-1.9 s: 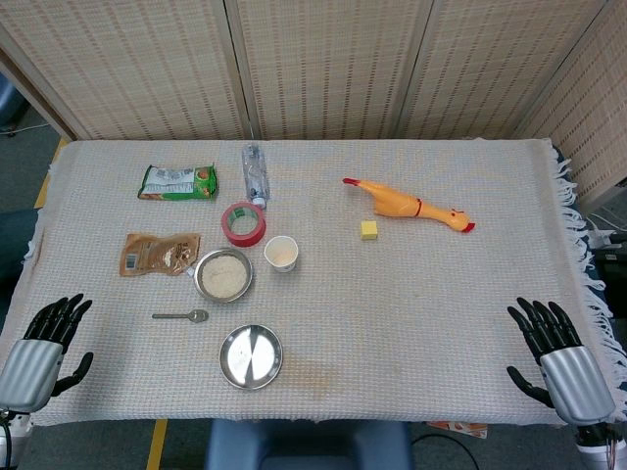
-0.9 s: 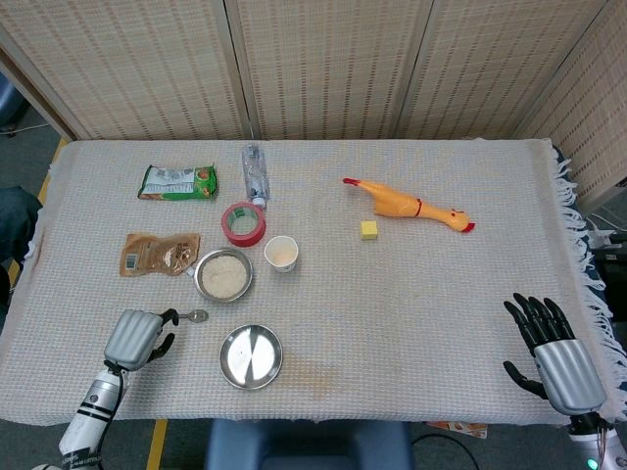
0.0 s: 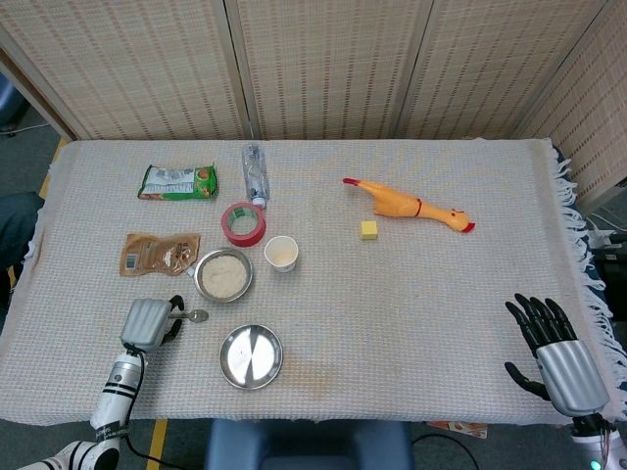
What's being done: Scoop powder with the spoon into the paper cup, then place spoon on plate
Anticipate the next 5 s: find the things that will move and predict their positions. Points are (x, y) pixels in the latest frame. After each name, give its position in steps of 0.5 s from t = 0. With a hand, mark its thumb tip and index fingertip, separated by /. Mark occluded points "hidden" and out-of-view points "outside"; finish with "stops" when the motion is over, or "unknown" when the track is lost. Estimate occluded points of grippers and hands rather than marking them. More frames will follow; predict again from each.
metal spoon: (182, 316) (182, 316) (182, 316) (180, 316) (177, 314) (183, 301) (205, 284) (207, 271) (213, 267) (215, 272) (217, 275)
left robot hand: (180, 320)/(182, 307) (175, 321)/(177, 309) (172, 319)/(173, 310) (170, 320)/(171, 311) (165, 317)/(166, 308) (170, 303)/(172, 294) (192, 283)/(197, 273) (195, 270)/(204, 260) (201, 265)/(214, 258) (204, 270)/(218, 264) (207, 274)/(223, 270)
right robot hand: (506, 363)/(506, 303) (506, 364)/(506, 304) (505, 366)/(503, 305) (504, 366)/(502, 306) (503, 367)/(501, 306) (501, 368)/(499, 308) (502, 368)/(500, 308) (500, 372)/(498, 311) (499, 377)/(494, 314) stops

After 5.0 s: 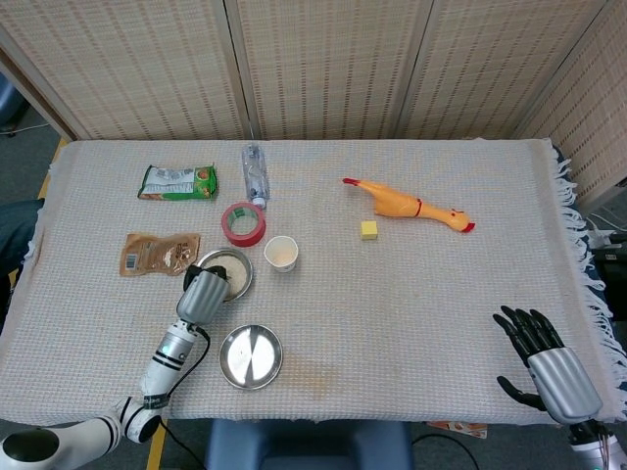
metal spoon: (218, 275) (207, 271) (202, 275) (210, 269) (228, 260) (249, 250) (256, 244) (262, 242) (270, 245) stops
left robot hand: (207, 274)/(223, 270) (198, 270)/(212, 261) (193, 273)/(201, 262) (197, 272)/(201, 261) (212, 265)/(216, 254) (233, 254)/(237, 242) (242, 245)/(248, 233) (251, 241)/(260, 227) (261, 243)/(275, 235) (265, 244)/(280, 238) (262, 242)/(272, 231)

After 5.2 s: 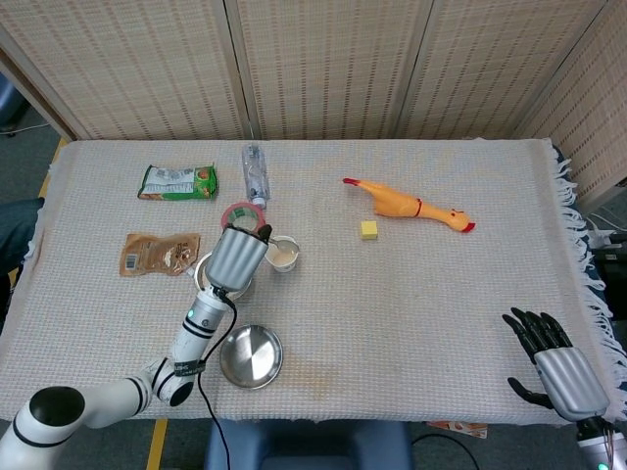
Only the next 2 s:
metal spoon: (274, 242) (258, 350) (264, 364) (260, 358) (256, 356)
left robot hand: (261, 241)/(269, 228) (241, 348)/(250, 333) (247, 361)/(255, 346) (244, 352)/(256, 329) (240, 348)/(259, 312)
right robot hand: (508, 379)/(504, 315) (498, 388)/(489, 324) stops

